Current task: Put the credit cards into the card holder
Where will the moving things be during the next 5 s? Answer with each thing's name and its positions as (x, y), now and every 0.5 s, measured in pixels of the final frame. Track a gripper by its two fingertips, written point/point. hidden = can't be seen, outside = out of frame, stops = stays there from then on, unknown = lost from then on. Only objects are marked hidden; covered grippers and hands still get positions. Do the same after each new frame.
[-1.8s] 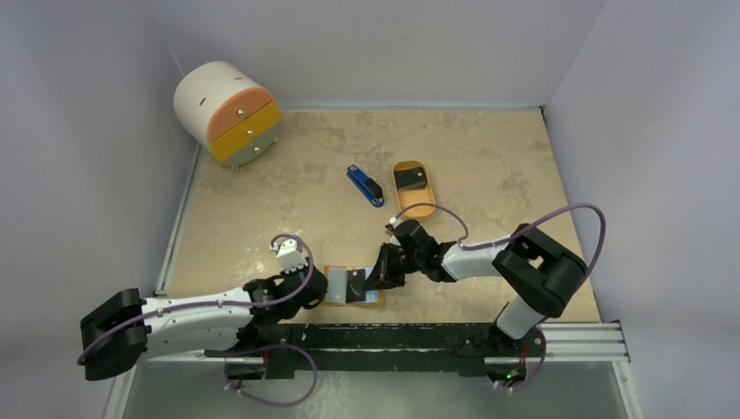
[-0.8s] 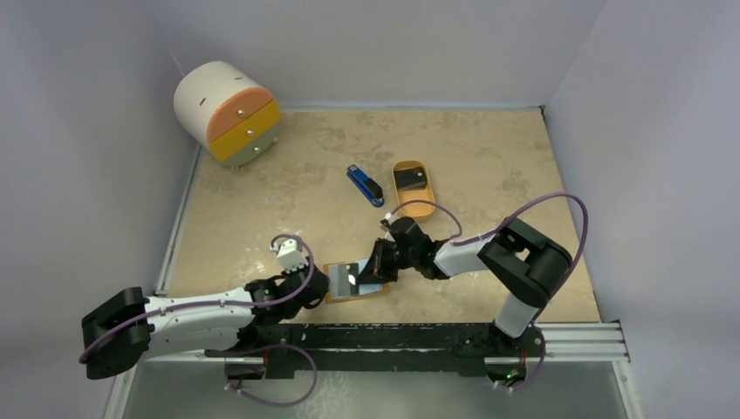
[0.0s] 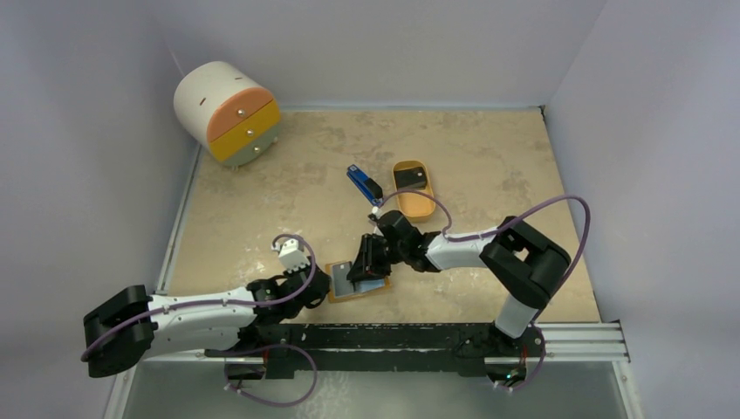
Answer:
robot's left gripper: (326, 279)/(329, 277) (326, 278)/(330, 277) (324, 274)/(328, 272) (336, 265)/(341, 264) (331, 267)/(345, 263) stops
robot's right gripper: (348, 277)/(353, 278) (347, 280)/(353, 281) (355, 273)/(360, 274) (403, 206)/(415, 211) (407, 180)/(419, 196) (403, 172)/(410, 190) (404, 177)/(410, 194) (408, 177)/(413, 192) stops

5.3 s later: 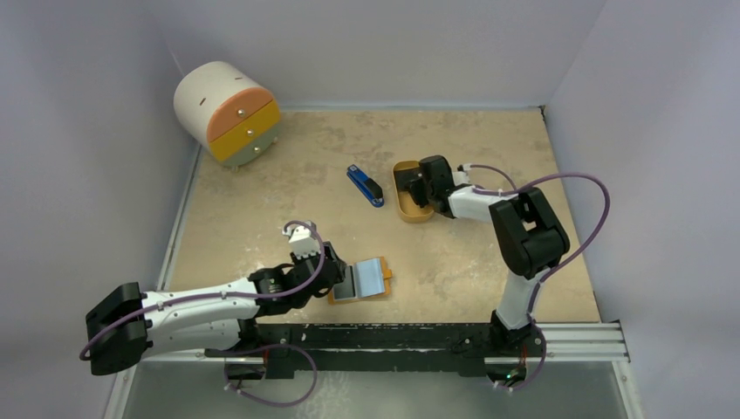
black credit card: (410, 178) (410, 178) (409, 177) (408, 178) (405, 182) (398, 252) (402, 252) (405, 250) (400, 253) (387, 265) (383, 272)
robot's left gripper: (328, 267)/(344, 263) (328, 267)/(344, 263) (329, 267)/(344, 263) (328, 266)/(344, 263) (333, 257)/(349, 255) (350, 269)/(366, 267) (355, 276)/(374, 277) (361, 276)/(369, 277) (364, 275)/(365, 276) (358, 277)/(359, 277) (356, 277)/(357, 276)
robot's right gripper: (409, 184)/(411, 189) (410, 185)/(411, 187) (412, 182)/(412, 182) (421, 161)/(421, 161) (412, 183)/(412, 183) (401, 260)/(401, 260) (410, 254)/(410, 254) (413, 255)/(413, 255) (407, 255)/(407, 255) (395, 270)/(395, 270) (390, 277)/(390, 277)

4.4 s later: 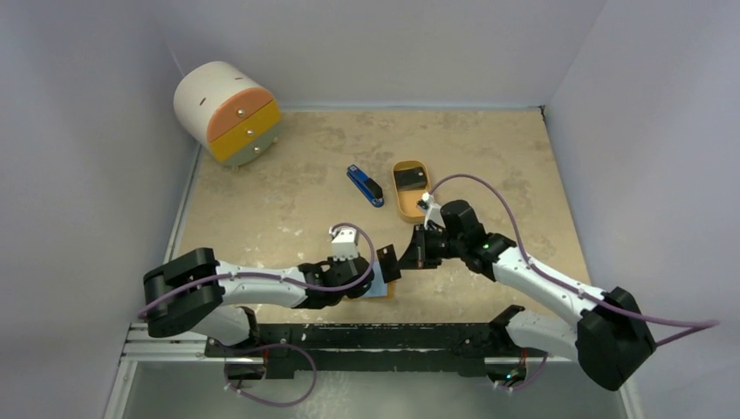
black credit card: (388, 263) (384, 270) (380, 277) (373, 279) (364, 280) (360, 275) (362, 278) (362, 285) (360, 285) (361, 284) (360, 279)
robot's left gripper: (360, 276)/(361, 276) (356, 277)/(357, 277) (354, 275)/(357, 275) (350, 272)/(363, 271) (343, 266)/(357, 265) (338, 267)/(344, 267) (325, 279)/(327, 279) stops
robot's right gripper: (396, 265)/(396, 265) (392, 275)/(392, 275) (384, 281)/(384, 281) (377, 282)/(377, 282) (370, 281)/(370, 281) (366, 279)/(366, 279) (367, 278)/(367, 278) (369, 287)/(369, 287) (366, 286)/(366, 286) stops

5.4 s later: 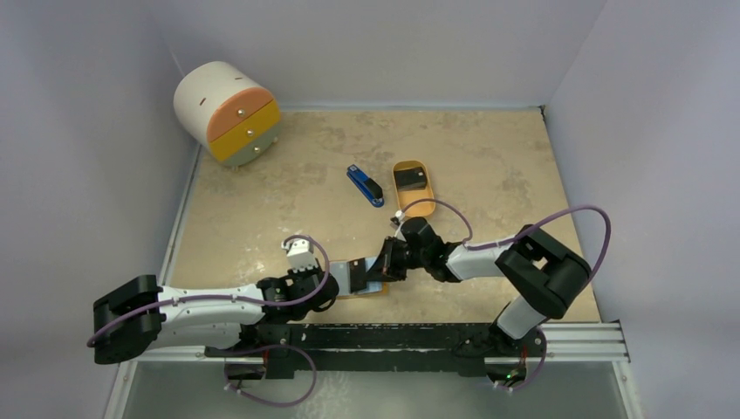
black credit card: (360, 274) (354, 274) (349, 275) (345, 275) stops
robot's left gripper: (326, 279)/(328, 279) (327, 279)/(328, 279) (327, 279)/(329, 279) (328, 279)/(330, 278) (328, 278)/(329, 277) (327, 278)/(328, 277) (327, 261)/(336, 259) stops
robot's right gripper: (364, 277)/(364, 277) (358, 279)/(358, 279) (354, 277)/(359, 279) (350, 276)/(355, 277) (344, 278)/(350, 279) (347, 268)/(358, 268) (374, 235)/(386, 238) (412, 176)/(422, 191) (403, 166)/(410, 183) (403, 172)/(409, 188) (408, 177)/(413, 191)

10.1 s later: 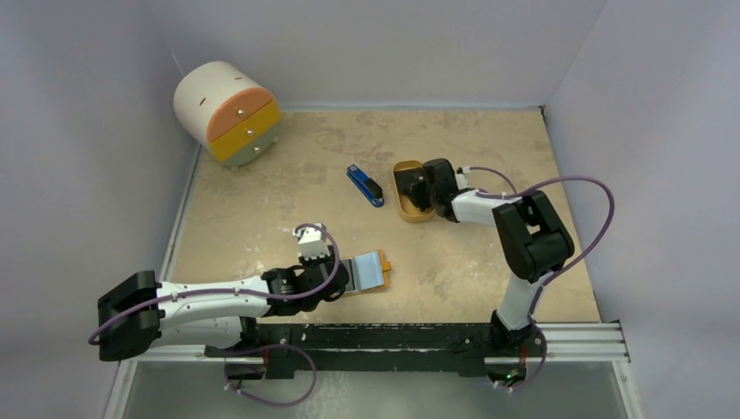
black credit card: (410, 178) (410, 177) (413, 171) (419, 163) (417, 197) (414, 237) stops
robot's left gripper: (336, 266)/(344, 265) (336, 267)/(344, 265) (336, 267)/(344, 266) (336, 267)/(344, 265) (336, 257)/(345, 255) (350, 265)/(367, 265) (362, 270)/(375, 270) (359, 271)/(372, 272) (364, 271)/(366, 271) (355, 265)/(367, 265) (354, 271)/(369, 273)
robot's right gripper: (407, 189)/(408, 192) (409, 184)/(410, 186) (411, 183)/(411, 183) (415, 172)/(415, 172) (430, 161)/(430, 161) (421, 249)/(421, 249) stops

